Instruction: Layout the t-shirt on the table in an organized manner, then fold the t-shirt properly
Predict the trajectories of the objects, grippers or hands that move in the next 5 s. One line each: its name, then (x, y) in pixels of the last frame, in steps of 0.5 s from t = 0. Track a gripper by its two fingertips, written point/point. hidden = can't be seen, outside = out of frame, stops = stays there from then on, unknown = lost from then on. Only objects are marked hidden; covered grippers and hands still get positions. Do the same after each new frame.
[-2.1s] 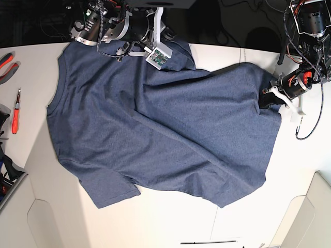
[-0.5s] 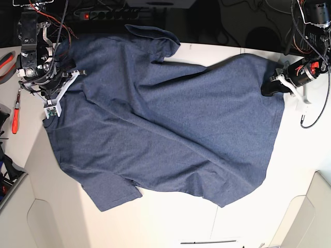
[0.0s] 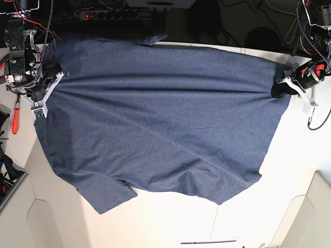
blue t-shirt: (158, 119) (158, 115) (158, 114) (158, 114) (159, 114) (161, 114) (163, 115) (161, 116) (162, 116) stops
robot's left gripper: (276, 85)/(276, 85) (280, 88)/(279, 88) (277, 130)/(277, 130) (228, 186)/(228, 186) (227, 169)/(226, 169) (247, 169)/(247, 169) (215, 181)/(215, 181) (214, 166)/(214, 166) (233, 172)/(233, 172) (248, 212)/(247, 212) (251, 177)/(245, 176)
robot's right gripper: (42, 82)/(41, 83) (40, 84)/(40, 84) (41, 119)/(41, 119) (56, 145)/(56, 145) (50, 137)/(50, 137) (77, 145)/(77, 145) (83, 148)/(83, 148) (55, 141)/(54, 141) (82, 154)/(82, 154) (79, 201)/(79, 201) (64, 149)/(64, 149)

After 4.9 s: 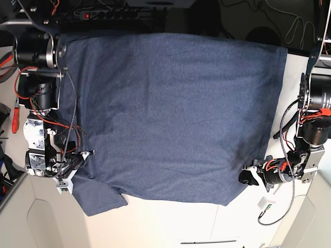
blue t-shirt: (163, 116) (162, 116) (158, 127) (160, 132) (162, 137) (163, 141) stops
robot's left gripper: (246, 181)/(241, 179) (242, 139)/(240, 138) (241, 151)/(240, 151) (254, 179)/(253, 179) (266, 182)/(261, 181) (277, 179)/(264, 177) (254, 162)/(242, 159) (250, 161)/(238, 158) (293, 152)/(284, 156) (313, 98)/(307, 105) (298, 99)/(293, 106)
robot's right gripper: (72, 157)/(72, 157) (62, 111)/(62, 111) (67, 111)/(67, 111) (76, 140)/(76, 140) (65, 159)/(65, 159) (33, 130)/(23, 127) (53, 70)/(47, 66) (78, 81)/(73, 76) (89, 74)/(88, 74) stops

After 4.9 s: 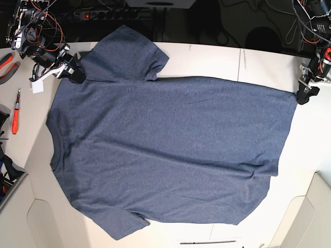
blue t-shirt: (163, 141) (164, 140) (168, 134) (171, 131) (163, 145) (159, 148) stops
robot's left gripper: (305, 94)/(300, 101) (287, 105)/(286, 106) (301, 98)/(301, 99) (301, 88)/(301, 89) (298, 124)/(298, 125) (284, 137)/(283, 137) (286, 135)/(285, 135) (287, 137)/(286, 137) (290, 134)/(283, 137) (291, 134)/(284, 136) (306, 132)/(298, 135)
robot's right gripper: (89, 74)/(88, 74) (89, 73)/(89, 73) (90, 60)/(90, 60) (83, 56)/(83, 56) (71, 102)/(71, 102) (65, 115)/(65, 115) (67, 130)/(67, 130) (59, 129)/(58, 129) (67, 122)/(56, 119) (55, 138)/(43, 135) (54, 114)/(43, 112)

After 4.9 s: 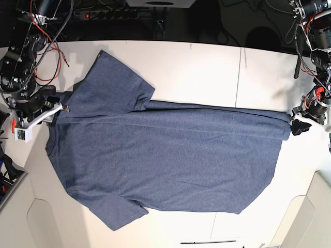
blue t-shirt: (159, 150) (159, 150) (159, 150) (159, 150) (160, 154) (161, 157) (161, 157) (161, 157) (162, 159) (166, 135) (166, 126)
robot's left gripper: (302, 131)/(294, 134) (296, 133)/(287, 136) (286, 132)/(277, 134) (278, 131)/(269, 133) (278, 131)/(269, 133) (278, 131)/(269, 133) (279, 134)/(272, 136) (258, 142)/(258, 141) (262, 127)/(262, 126) (281, 93)/(280, 93) (278, 66)/(278, 66)
robot's right gripper: (51, 126)/(40, 124) (73, 67)/(59, 66) (92, 76)/(81, 71) (115, 69)/(108, 68) (114, 92)/(113, 92) (129, 174)/(120, 175) (119, 167)/(106, 168) (73, 134)/(73, 134) (65, 108)/(65, 108) (62, 74)/(62, 74) (59, 70)/(59, 70)

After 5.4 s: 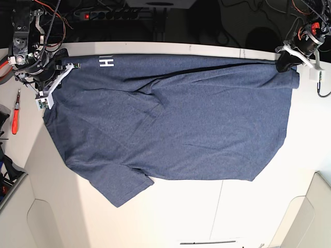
blue t-shirt: (165, 119) (164, 118) (164, 118) (164, 118) (164, 118) (164, 118) (164, 118) (165, 120) (167, 119) (170, 108) (170, 98)
robot's left gripper: (280, 69)/(280, 69) (304, 106)/(303, 106) (307, 105)/(300, 106) (307, 108)/(301, 109) (308, 120)/(302, 121) (285, 164)/(277, 168) (283, 153)/(274, 158) (270, 159)/(264, 161) (280, 168)/(279, 169) (288, 151)/(287, 151) (293, 120)/(292, 120)
robot's right gripper: (55, 84)/(54, 84) (53, 139)/(36, 141) (74, 165)/(57, 162) (70, 156)/(54, 152) (74, 156)/(74, 155) (75, 156)/(74, 156) (75, 156)/(74, 156) (76, 156)/(75, 156) (76, 157)/(75, 157) (71, 143)/(70, 143) (66, 118)/(65, 118)

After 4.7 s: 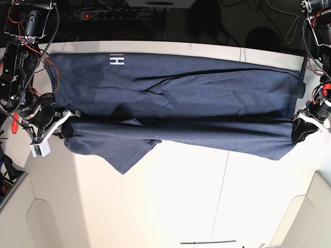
blue t-shirt: (172, 104) (169, 94) (169, 94) (169, 94) (169, 93) (170, 91) stops
robot's left gripper: (297, 141)/(296, 141) (287, 117)/(286, 117) (291, 118)/(283, 120) (291, 118)/(283, 120) (290, 119)/(282, 121) (290, 120)/(282, 122) (290, 120)/(283, 122) (294, 124)/(286, 127) (309, 118)/(299, 122) (310, 94)/(300, 101) (296, 99)/(286, 105)
robot's right gripper: (66, 136)/(65, 136) (66, 115)/(65, 115) (70, 157)/(55, 158) (94, 160)/(82, 158) (112, 143)/(112, 142) (121, 137)/(120, 137) (141, 81)/(141, 81) (131, 71)/(127, 71) (135, 78)/(126, 78) stops

